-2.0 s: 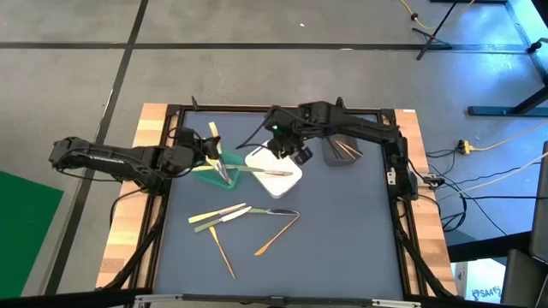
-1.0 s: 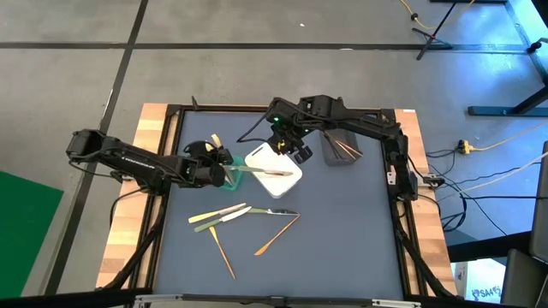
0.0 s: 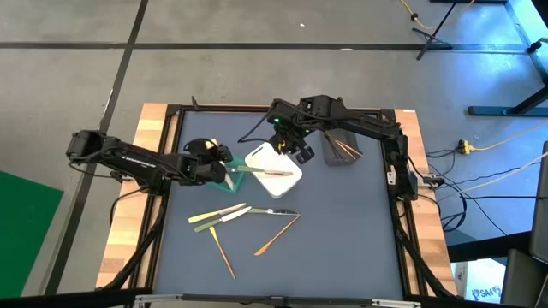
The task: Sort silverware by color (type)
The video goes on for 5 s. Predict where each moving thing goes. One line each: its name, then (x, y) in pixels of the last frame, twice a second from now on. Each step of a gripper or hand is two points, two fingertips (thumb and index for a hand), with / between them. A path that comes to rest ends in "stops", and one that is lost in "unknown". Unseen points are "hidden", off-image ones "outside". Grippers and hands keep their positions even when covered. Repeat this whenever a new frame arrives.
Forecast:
robot's left gripper: (218, 146)/(223, 145) (215, 140)/(220, 140) (225, 139)/(230, 142) (236, 153)/(239, 157) (236, 173)/(237, 180) (219, 207)/(221, 214) (213, 219)/(216, 226) (208, 223)/(210, 228) (208, 222)/(210, 228) (211, 222)/(213, 228) (213, 222)/(216, 227)
robot's right gripper: (283, 147)/(278, 138) (294, 143)/(290, 134) (308, 139)/(306, 129) (328, 140)/(331, 130) (332, 148)/(335, 140) (328, 151)/(330, 142) stops

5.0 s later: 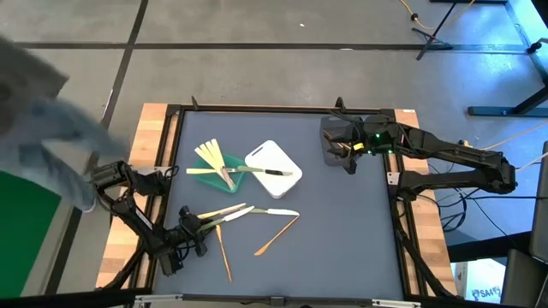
green-handled knife: (226, 219) (226, 219) (225, 217) (225, 217) (228, 217) (233, 211) (240, 199) (248, 188) (255, 176) (260, 169) (263, 171)
robot's left gripper: (213, 222)/(216, 227) (213, 222)/(215, 227) (213, 222)/(214, 225) (214, 222)/(216, 225) (215, 223)/(217, 226) (220, 217)/(221, 221) (226, 203)/(228, 207) (240, 187)/(241, 191) (243, 167)/(243, 170) (248, 165)/(247, 169) (249, 166)/(249, 170)

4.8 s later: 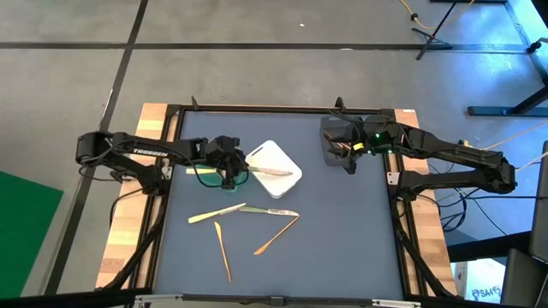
robot's left gripper: (249, 166)/(249, 170) (251, 165)/(251, 170) (254, 162)/(254, 169) (262, 154)/(262, 161) (250, 160)/(250, 168) (236, 198)/(236, 205) (245, 210)/(245, 218) (252, 208)/(253, 215) (254, 205)/(256, 212) stops

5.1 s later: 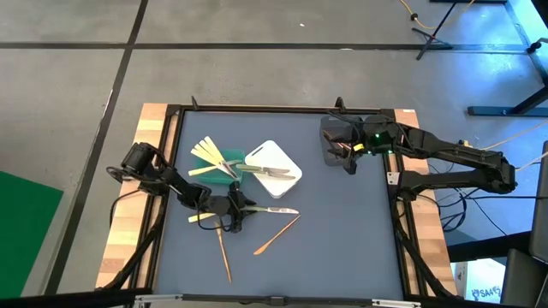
green-handled knife: (269, 210) (269, 207) (269, 205) (269, 209) (267, 210) (260, 206) (259, 205) (259, 205) (259, 205) (258, 201) (258, 199)
robot's left gripper: (255, 205)/(256, 212) (253, 206)/(254, 212) (253, 207)/(253, 210) (256, 210)/(256, 213) (259, 207)/(258, 210) (257, 192)/(257, 195) (256, 201)/(256, 203) (253, 214)/(253, 217) (254, 202)/(254, 209) (251, 193)/(252, 200) (250, 195)/(250, 202)

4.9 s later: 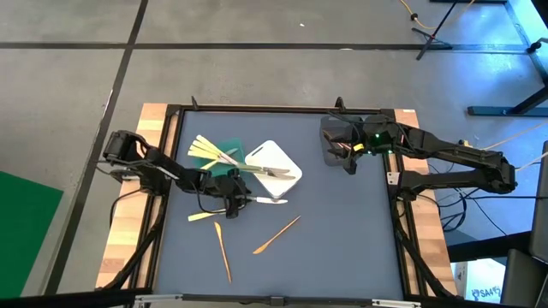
robot's left gripper: (250, 195)/(250, 202) (247, 195)/(247, 202) (246, 194)/(246, 202) (248, 192)/(248, 200) (237, 189)/(237, 196) (238, 189)/(238, 196) (241, 193)/(241, 201) stops

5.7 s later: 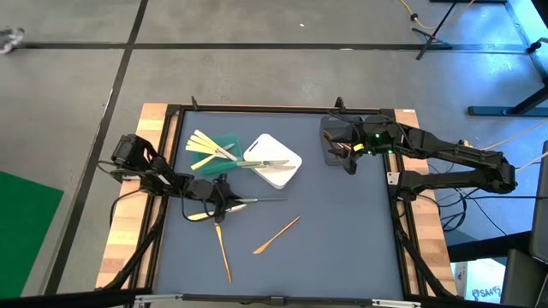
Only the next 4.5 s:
green-handled knife: (258, 200) (271, 202) (272, 191) (266, 171) (259, 151) (258, 156) (261, 158) stops
human hand: outside outside outside outside outside outside (164, 14)/(161, 18) (162, 31)/(160, 36) (183, 62)/(181, 68) (186, 86)/(182, 92)
robot's left gripper: (243, 201)/(243, 202) (255, 206)/(255, 207) (258, 193)/(258, 195) (256, 178)/(255, 179) (248, 151)/(248, 153) (249, 158)/(249, 160) (251, 154)/(251, 158) (251, 153)/(251, 159) (257, 148)/(257, 154) (250, 147)/(251, 154)
robot's right gripper: (328, 150)/(330, 142) (328, 150)/(330, 141) (328, 150)/(330, 142) (328, 150)/(330, 142) (328, 150)/(330, 141) (328, 150)/(330, 141) (328, 150)/(330, 141) (328, 152)/(330, 143) (320, 169)/(319, 161) (303, 187)/(300, 178)

